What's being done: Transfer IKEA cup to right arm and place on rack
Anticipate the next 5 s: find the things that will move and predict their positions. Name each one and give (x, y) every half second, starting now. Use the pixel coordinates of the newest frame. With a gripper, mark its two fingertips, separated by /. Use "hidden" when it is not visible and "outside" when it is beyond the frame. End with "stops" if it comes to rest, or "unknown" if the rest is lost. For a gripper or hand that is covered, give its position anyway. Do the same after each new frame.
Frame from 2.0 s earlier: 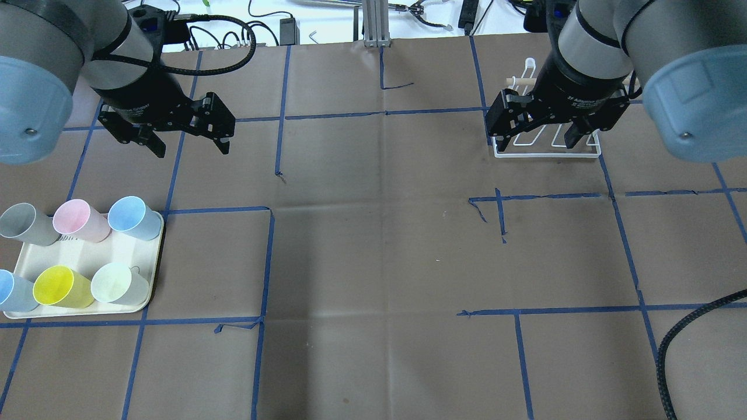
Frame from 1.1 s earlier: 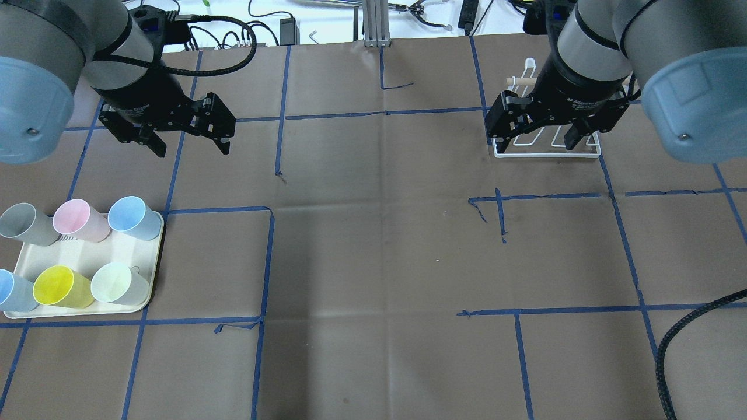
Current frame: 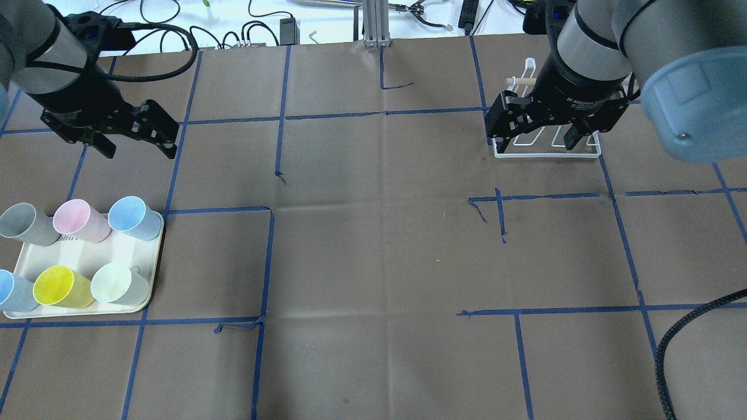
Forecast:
light blue cup: (135, 218) (135, 218) (135, 218) (135, 218) (135, 218) (135, 218) (132, 218) (126, 216) (110, 209) (92, 180) (116, 138)
robot's left gripper: (116, 154)/(172, 154) (46, 164)/(100, 164) (57, 172)/(107, 172) (93, 193)/(137, 194) (119, 213)/(161, 212) (124, 219)/(165, 218) (125, 219)/(160, 218) (141, 216)/(142, 215) (122, 204)/(123, 204) (88, 173)/(89, 173) (126, 129)/(127, 129)
robot's right gripper: (500, 148)/(562, 146) (500, 148)/(562, 146) (500, 148)/(562, 146) (500, 148)/(562, 146) (500, 148)/(562, 146) (500, 148)/(562, 146) (500, 148)/(562, 146) (500, 148)/(562, 146) (500, 147)/(562, 145) (497, 140)/(558, 139) (470, 98)/(525, 117)

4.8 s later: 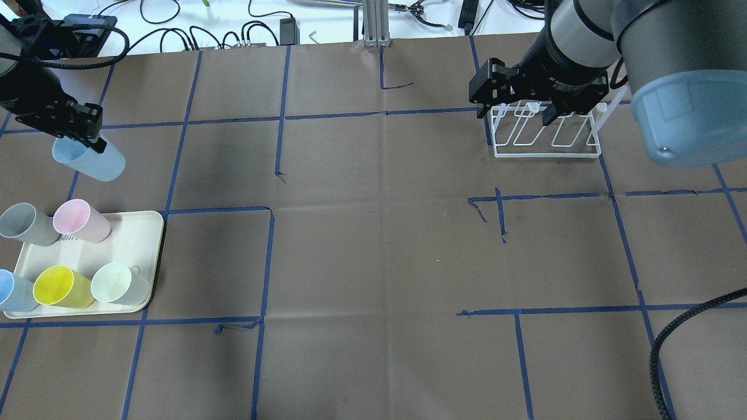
light blue cup: (90, 157) (158, 108) (226, 58) (278, 62) (323, 84) (349, 105) (356, 113) stops
robot's left gripper: (101, 148)/(102, 148) (176, 99)/(177, 99) (233, 58)/(234, 58) (277, 51)/(278, 52) (325, 98)/(326, 99) (351, 130)/(352, 131) stops
robot's right gripper: (480, 113)/(539, 121) (456, 86)/(501, 121) (440, 86)/(467, 134) (440, 107)/(447, 158) (434, 110)/(436, 163) (433, 113)/(434, 166) (421, 103)/(422, 156) (404, 102)/(405, 156) (392, 97)/(394, 152) (376, 90)/(379, 146) (366, 82)/(368, 138)

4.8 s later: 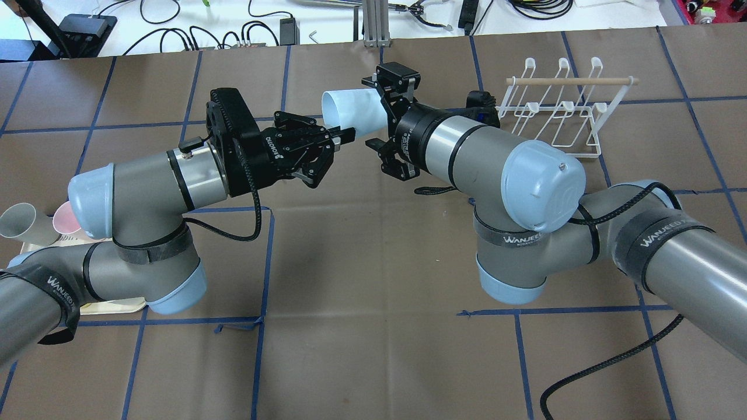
light blue cup: (355, 112) (354, 112) (354, 113) (354, 113) (353, 112) (359, 103) (391, 69) (434, 52) (480, 39) (527, 26) (550, 24)
robot's left gripper: (354, 131)/(354, 132) (354, 131)/(354, 132) (353, 131)/(354, 132) (353, 130)/(354, 130) (346, 120)/(357, 135) (324, 108)/(353, 144) (259, 88)/(291, 116) (208, 67)/(246, 82) (199, 53)/(244, 56) (185, 101)/(237, 97) (153, 131)/(212, 126)
robot's right gripper: (368, 82)/(370, 139) (365, 83)/(368, 138) (363, 87)/(365, 133) (361, 90)/(363, 131) (361, 91)/(363, 131) (362, 79)/(364, 120) (394, 42)/(401, 81) (448, 11)/(464, 44) outside/(528, 16) (520, 2)/(554, 8) (540, 10)/(574, 13)

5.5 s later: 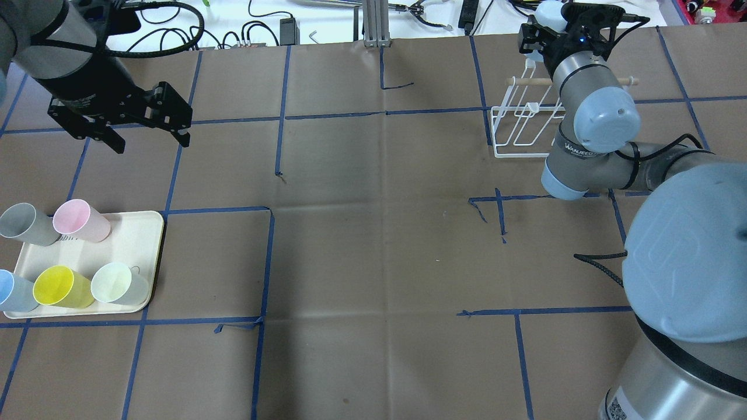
light blue cup: (545, 29) (533, 43) (529, 50) (521, 79) stops
pale greenish-white cup: (119, 285) (119, 285) (119, 285) (119, 285) (119, 285) (119, 285) (118, 284) (114, 282) (98, 269) (50, 233) (53, 175)
robot's left gripper: (125, 150)/(184, 144) (67, 199)/(124, 196) (33, 238)/(87, 236) (62, 254)/(112, 253) (99, 271)/(144, 271) (116, 286)/(159, 285) (113, 284)/(154, 284) (120, 279)/(140, 279) (114, 263)/(116, 263) (64, 223)/(65, 223) (54, 167)/(56, 167)
robot's right gripper: (531, 19)/(564, 21) (517, 35)/(548, 36) (515, 41)/(547, 42) (513, 38)/(556, 41) (517, 16)/(564, 18) outside outside/(544, 12) (466, 19)/(507, 46) (454, 36)/(476, 78) (457, 38)/(470, 85) (458, 41)/(471, 88)

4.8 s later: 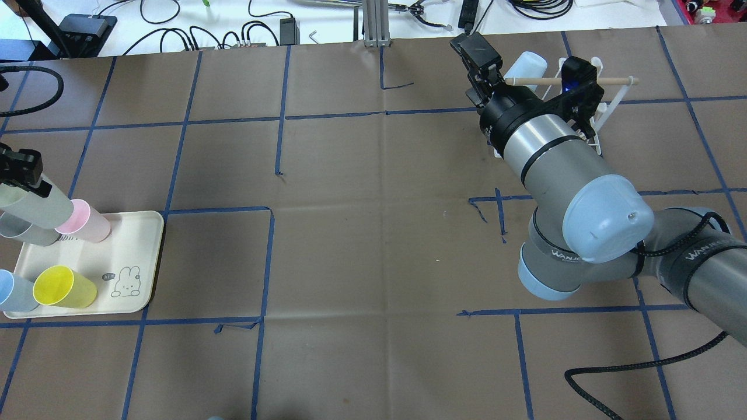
pale greenish-white cup: (35, 203) (87, 131) (173, 47) (236, 27) (278, 42) (303, 82) (322, 109) (333, 117) stops
robot's left gripper: (46, 192)/(47, 192) (92, 123)/(94, 123) (172, 41)/(173, 41) (237, 14)/(238, 14) (276, 52)/(277, 53) (302, 102)/(302, 103) (318, 128)/(318, 129) (333, 135)/(334, 137) stops
robot's right gripper: (457, 40)/(470, 87) (459, 40)/(472, 87) (464, 38)/(467, 89) (461, 54)/(453, 108) (435, 77)/(430, 130) (434, 78)/(430, 131) (423, 92)/(422, 145) (398, 110)/(398, 163) (381, 105)/(379, 160) (375, 100)/(372, 155) (364, 93)/(361, 147)

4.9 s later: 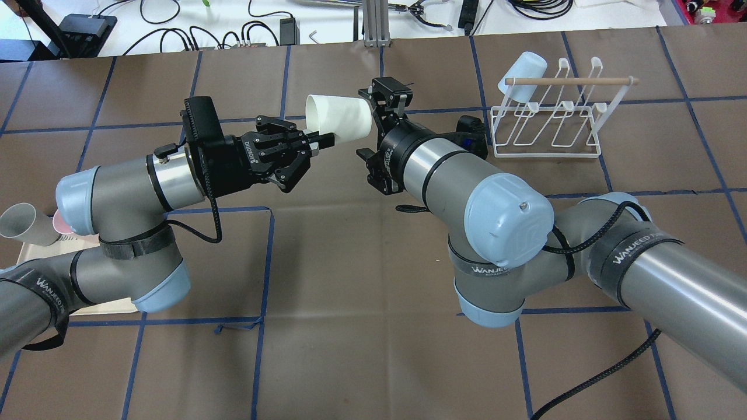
pale greenish-white cup: (337, 119) (336, 118) (336, 117) (335, 116) (335, 116) (335, 116) (378, 90) (424, 63) (473, 37) (541, 31) (591, 26)
robot's left gripper: (334, 135)/(334, 137) (333, 135)/(334, 136) (333, 134)/(333, 136) (333, 134)/(333, 135) (332, 131)/(333, 133) (323, 115)/(335, 137) (290, 100)/(313, 138) (244, 89)/(269, 118) (219, 70)/(250, 82) (216, 78)/(257, 82) (192, 99)/(239, 101)
robot's right gripper: (365, 93)/(362, 148) (356, 83)/(353, 137) (347, 82)/(345, 135) (344, 86)/(343, 133) (343, 90)/(342, 129) (342, 90)/(342, 129) (349, 84)/(349, 123) (403, 43)/(409, 79) (475, 1)/(488, 34) outside/(573, 15) outside/(626, 4)

